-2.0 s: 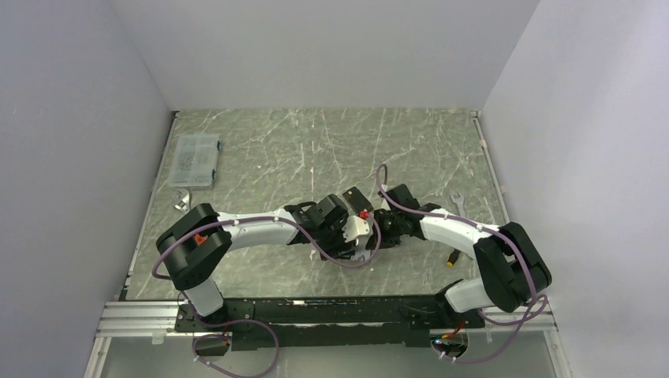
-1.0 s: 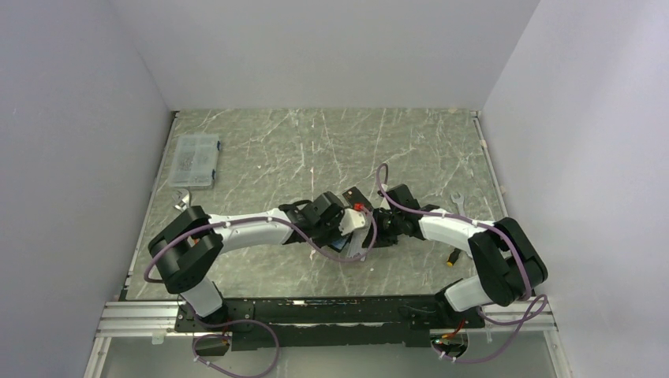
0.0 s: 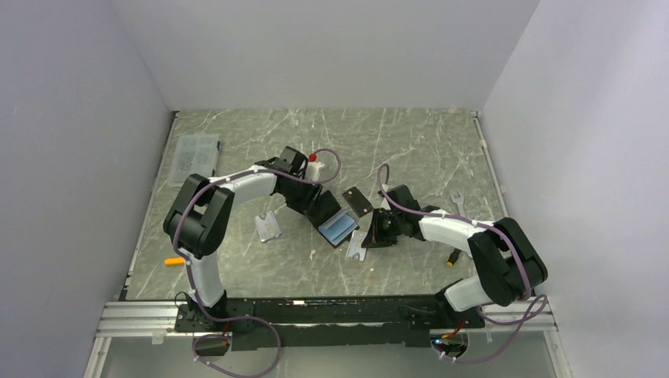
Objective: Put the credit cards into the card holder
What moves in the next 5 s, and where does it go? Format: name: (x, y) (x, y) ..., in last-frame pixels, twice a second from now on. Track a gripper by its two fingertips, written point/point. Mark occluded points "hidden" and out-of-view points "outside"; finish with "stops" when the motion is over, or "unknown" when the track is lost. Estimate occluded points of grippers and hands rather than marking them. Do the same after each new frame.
silver credit card: (358, 246) (358, 246) (362, 241) (351, 236) (340, 230) (328, 223) (328, 223) (328, 223) (334, 233) (348, 253) (347, 255)
robot's right gripper: (364, 245)/(364, 245) (364, 244)/(365, 244) (365, 239)/(365, 239) (353, 227)/(354, 227) (340, 224)/(340, 224) (333, 223)/(333, 223) (332, 224)/(333, 224) (332, 224)/(333, 224) (337, 231)/(337, 231) (351, 252)/(351, 252) (350, 253)/(350, 253)

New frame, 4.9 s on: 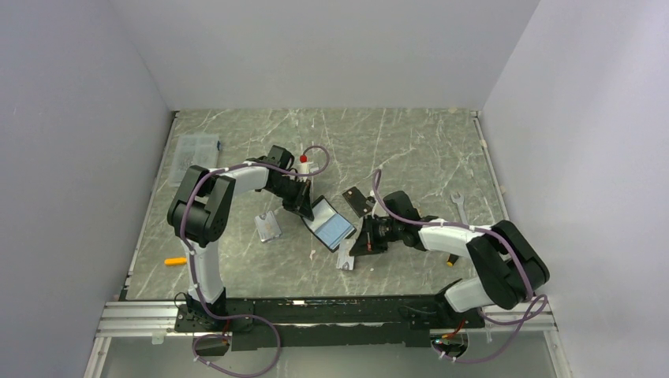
silver credit card: (347, 255) (345, 254) (344, 253) (343, 253) (341, 249) (339, 246) (336, 241) (330, 234) (327, 230) (327, 232) (329, 237)
robot's left gripper: (313, 218)/(313, 218) (314, 219)/(314, 219) (314, 218)/(314, 218) (314, 218)/(314, 218) (314, 218)/(314, 218) (314, 218)/(314, 218) (315, 219)/(316, 219) (316, 213)/(318, 212) (311, 212)/(313, 210) (314, 207)/(316, 205) (317, 211)/(317, 211)
robot's right gripper: (350, 252)/(350, 252) (349, 252)/(349, 252) (347, 250)/(348, 250) (348, 252)/(348, 252) (346, 252)/(346, 252) (343, 243)/(343, 243) (338, 235)/(338, 235) (334, 232)/(334, 232) stops

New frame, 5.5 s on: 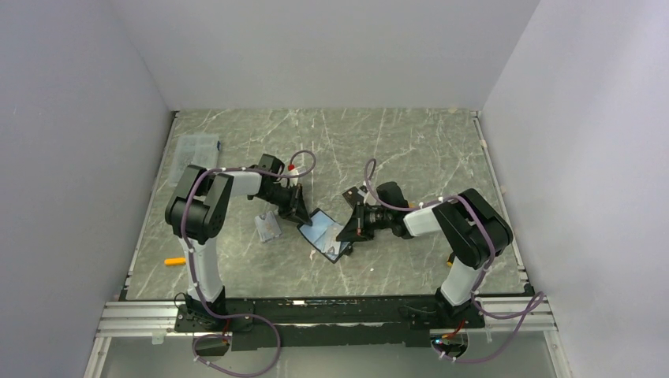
robot's left gripper: (312, 224)/(312, 223) (312, 224)/(312, 224) (312, 224)/(313, 224) (312, 224)/(313, 224) (313, 225)/(314, 225) (315, 230)/(316, 230) (312, 239)/(314, 239) stops
robot's right gripper: (337, 238)/(337, 238) (338, 246)/(338, 246) (335, 243)/(336, 243) (335, 239)/(335, 239) (337, 234)/(338, 234) (340, 233)/(340, 233) (334, 235)/(335, 235) (333, 235)/(334, 235) (335, 235)/(336, 235) (332, 235)/(332, 235) (323, 232)/(329, 234)

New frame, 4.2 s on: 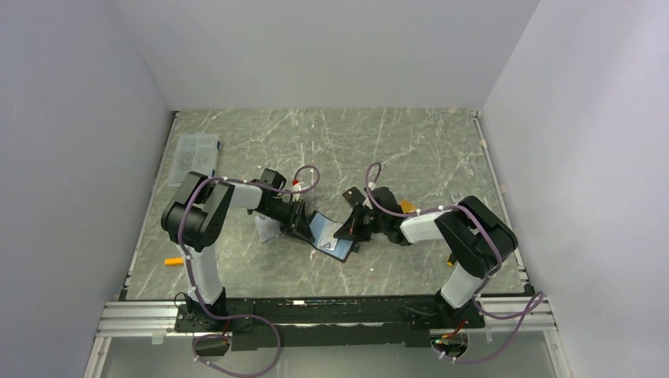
robot's left gripper: (313, 241)/(315, 240) (312, 241)/(314, 241) (309, 238)/(311, 237) stops
robot's right gripper: (336, 235)/(336, 235) (330, 235)/(330, 235) (320, 231)/(329, 235) (321, 232)/(335, 236) (317, 234)/(336, 236) (319, 240)/(338, 240) (318, 240)/(335, 240) (315, 239)/(333, 239) (315, 244)/(334, 242) stops

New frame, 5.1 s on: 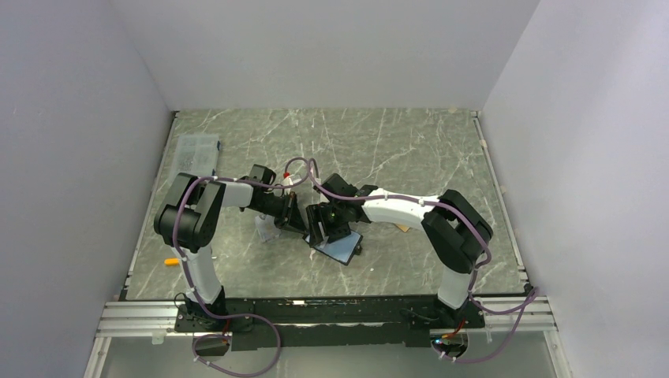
robot's right gripper: (310, 245)/(327, 241) (315, 244)/(332, 241) (317, 247)/(333, 244) (316, 246)/(335, 244) (312, 245)/(330, 244) (308, 245)/(326, 245) (304, 245)/(326, 245) (310, 249)/(331, 248) (320, 227)/(325, 227) (328, 241)/(329, 241) (330, 241)/(330, 241)

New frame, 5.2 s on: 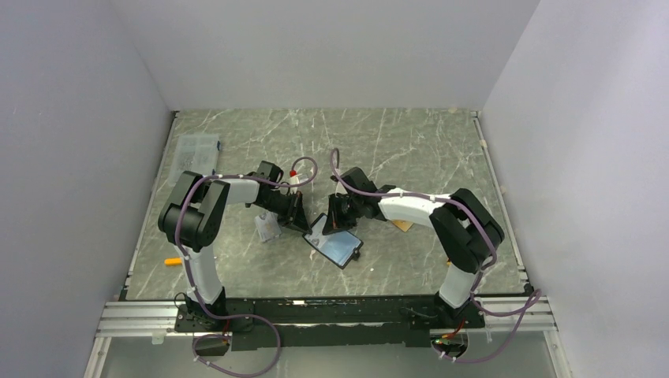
robot's left gripper: (311, 232)/(311, 232) (311, 232)/(311, 232) (311, 232)/(312, 232) (308, 225)/(313, 225) (314, 164)/(327, 180) (324, 179)/(335, 197) (334, 179)/(344, 199) stops
robot's right gripper: (324, 232)/(324, 232) (329, 242)/(329, 242) (325, 238)/(326, 238) (331, 216)/(348, 218) (361, 189)/(381, 198) (363, 191)/(377, 198) (359, 188)/(370, 194) (358, 195)/(367, 201) stops

